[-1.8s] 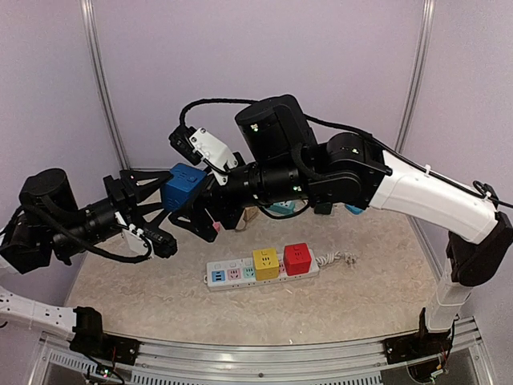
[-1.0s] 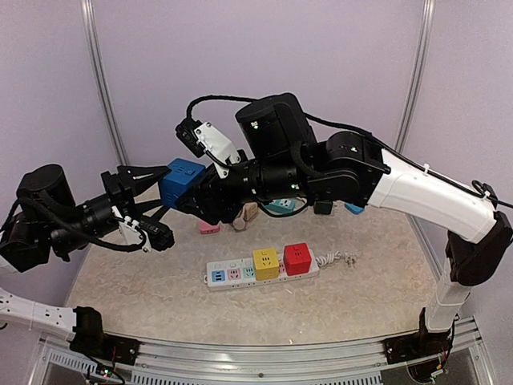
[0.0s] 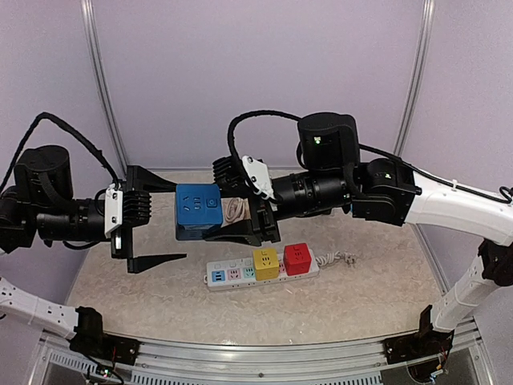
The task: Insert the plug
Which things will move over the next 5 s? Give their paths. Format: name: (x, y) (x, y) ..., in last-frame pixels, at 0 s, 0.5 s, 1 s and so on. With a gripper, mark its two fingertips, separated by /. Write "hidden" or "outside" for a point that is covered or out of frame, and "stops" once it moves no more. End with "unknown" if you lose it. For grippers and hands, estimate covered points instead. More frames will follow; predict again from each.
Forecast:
dark blue cube socket: (199, 211) (197, 197) (198, 179) (195, 198) (194, 205) (193, 203) (192, 186) (187, 153) (189, 152) (204, 209) (218, 250)
robot's left gripper: (182, 188)/(185, 253) (181, 193)/(185, 219) (174, 185)/(178, 199) (174, 178)/(182, 232) (186, 189)/(191, 232) (184, 190)/(189, 230) (179, 174)/(189, 211) (170, 145)/(189, 175) (169, 145)/(188, 175) (163, 183)/(183, 229) (141, 213)/(163, 239)
robot's right gripper: (205, 233)/(202, 197) (201, 224)/(199, 186) (199, 205)/(203, 171) (200, 225)/(198, 189) (200, 231)/(195, 194) (198, 231)/(194, 193) (194, 230)/(199, 171) (153, 150)/(198, 122) (171, 157)/(194, 143) (199, 193)/(214, 173) (215, 260)/(215, 238)

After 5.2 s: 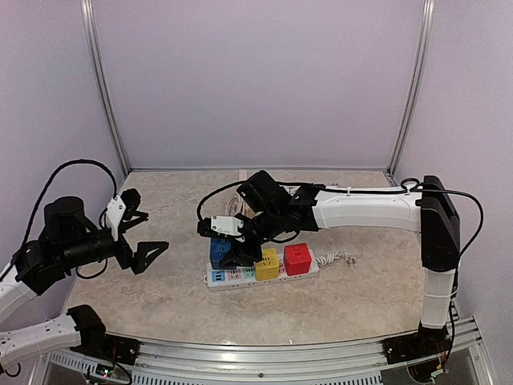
dark blue cube socket: (224, 253) (230, 260) (231, 263) (228, 261) (227, 262) (228, 264) (229, 264) (232, 265) (233, 258) (226, 253) (222, 257)
robot's left gripper: (147, 216)/(168, 244) (177, 239)/(189, 269) (180, 234)/(194, 262) (179, 231)/(194, 259) (179, 232)/(194, 259) (179, 231)/(194, 259) (179, 229)/(194, 257) (180, 234)/(195, 263) (202, 248)/(210, 286) (209, 240)/(217, 277) (212, 247)/(217, 272)
robot's right gripper: (221, 265)/(220, 245) (231, 275)/(228, 255) (231, 276)/(229, 257) (226, 272)/(224, 254) (223, 272)/(222, 253) (226, 275)/(224, 257) (229, 273)/(228, 255) (232, 276)/(231, 258) (231, 263)/(228, 242) (223, 269)/(218, 246) (220, 271)/(215, 248)

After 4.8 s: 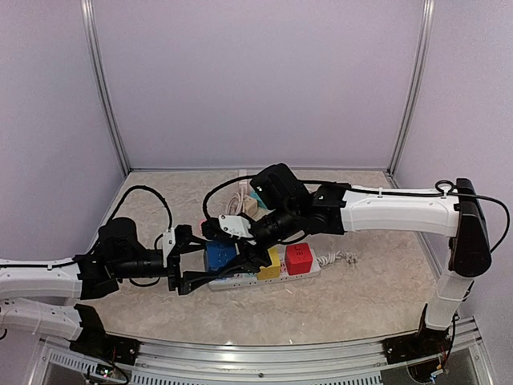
dark blue cube socket: (222, 257) (221, 256) (220, 254) (217, 250) (216, 252) (220, 255) (230, 255) (233, 263) stops
robot's left gripper: (211, 244)/(217, 274) (211, 244)/(217, 276) (211, 249)/(216, 272) (209, 244)/(215, 267) (209, 245)/(215, 268) (198, 235)/(213, 269) (154, 227)/(178, 240) (138, 221)/(164, 229) stops
robot's right gripper: (220, 272)/(215, 249) (219, 271)/(214, 247) (217, 270)/(212, 246) (214, 264)/(210, 223) (215, 266)/(212, 239) (219, 263)/(217, 239) (228, 266)/(228, 246) (230, 272)/(230, 253) (231, 274)/(231, 255) (231, 274)/(230, 256) (233, 278)/(233, 259)

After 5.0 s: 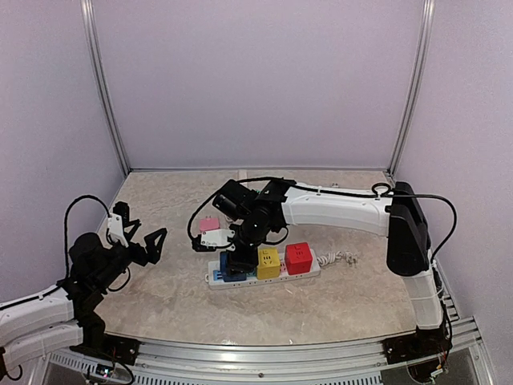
light blue plug adapter: hidden hidden hidden (354, 206) hidden hidden (354, 206) (355, 207) (356, 208) (343, 198) (264, 205)
robot's left gripper: (138, 221)/(164, 229) (139, 222)/(165, 230) (139, 222)/(165, 231) (133, 217)/(159, 226) (113, 212)/(140, 216) (101, 207)/(129, 212) (104, 208)/(131, 214) (104, 208)/(131, 213) (103, 206)/(130, 211) (121, 201)/(148, 222) (194, 201)/(197, 239)
robot's right gripper: (233, 278)/(233, 259) (231, 277)/(231, 259) (233, 279)/(234, 248) (218, 199)/(238, 160) (310, 225)/(341, 211) (337, 235)/(369, 227) (352, 199)/(379, 197) (344, 208)/(364, 206) (351, 211)/(364, 210) (345, 194)/(359, 190) (265, 220)/(274, 206)

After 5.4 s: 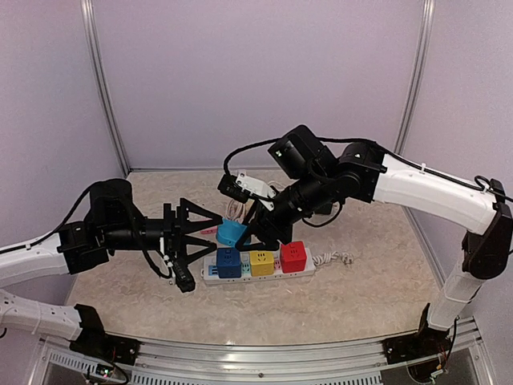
light blue plug adapter: (233, 233) (226, 239) (220, 219) (206, 190) (209, 192) (204, 174) (208, 161) (207, 150) (211, 154) (221, 195) (221, 212)
robot's left gripper: (221, 220)/(215, 246) (222, 236)/(221, 240) (211, 209)/(213, 215) (201, 192)/(203, 195) (207, 200)/(208, 204) (196, 174)/(200, 179) (199, 159)/(201, 163) (200, 150)/(202, 154) (198, 156)/(207, 181) (186, 156)/(200, 197) (206, 193)/(213, 226)
robot's right gripper: (238, 247)/(243, 229) (232, 255)/(235, 234) (246, 243)/(256, 201) (230, 208)/(238, 178) (217, 208)/(225, 182) (225, 158)/(246, 160) (207, 145)/(223, 152) (204, 149)/(211, 153) (209, 150)/(211, 151) (227, 204)/(228, 199) (222, 215)/(222, 209)

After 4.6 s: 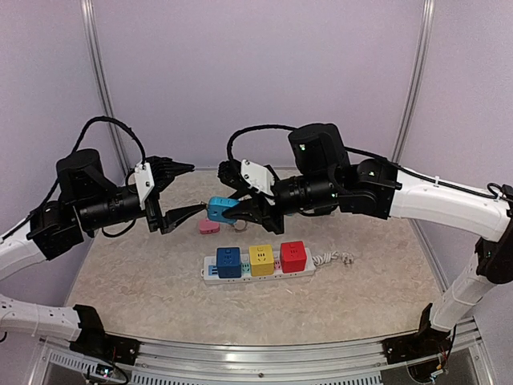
light blue plug adapter: (224, 209) (221, 211) (222, 208) (216, 180) (213, 177) (220, 195) (222, 219) (216, 208) (215, 193) (214, 192) (224, 200)
robot's left gripper: (192, 168)/(204, 205) (211, 200)/(215, 223) (215, 208)/(216, 215) (209, 179)/(211, 185) (207, 178)/(208, 184) (198, 183)/(209, 218) (210, 206)/(215, 230) (214, 210)/(215, 216) (212, 190)/(214, 196) (212, 192)/(214, 199) (199, 211)/(211, 237)
robot's right gripper: (225, 212)/(225, 206) (220, 218)/(220, 211) (225, 224)/(226, 200) (232, 195)/(238, 162) (224, 181)/(224, 179) (240, 192)/(241, 187) (232, 222)/(231, 216) (230, 233)/(231, 198) (227, 192)/(230, 160) (214, 184)/(214, 180) (223, 208)/(224, 203)

